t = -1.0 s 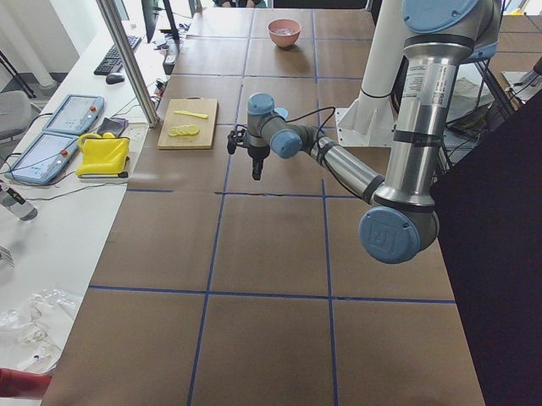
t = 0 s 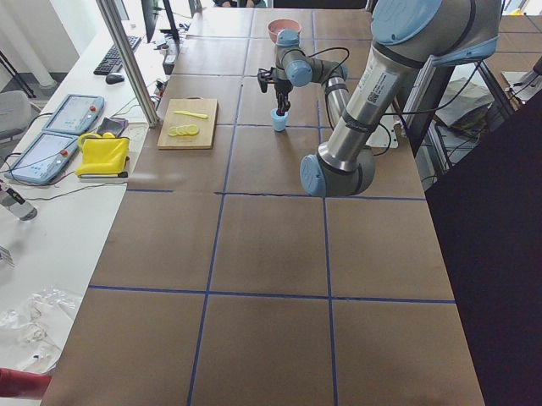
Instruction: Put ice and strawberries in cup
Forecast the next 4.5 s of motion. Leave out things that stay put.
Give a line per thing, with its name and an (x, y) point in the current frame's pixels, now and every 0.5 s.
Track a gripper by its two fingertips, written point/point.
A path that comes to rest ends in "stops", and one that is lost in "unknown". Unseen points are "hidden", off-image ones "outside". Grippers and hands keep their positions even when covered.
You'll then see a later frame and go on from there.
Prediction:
black robot gripper: (280, 114)/(283, 113) (282, 113)/(285, 112) (284, 111)/(286, 111) (280, 117)/(283, 116) (262, 142)/(264, 142) (241, 178)/(245, 177) (217, 236)/(222, 235) (204, 278)/(210, 277) (212, 295)/(218, 293) (220, 312)/(226, 308)

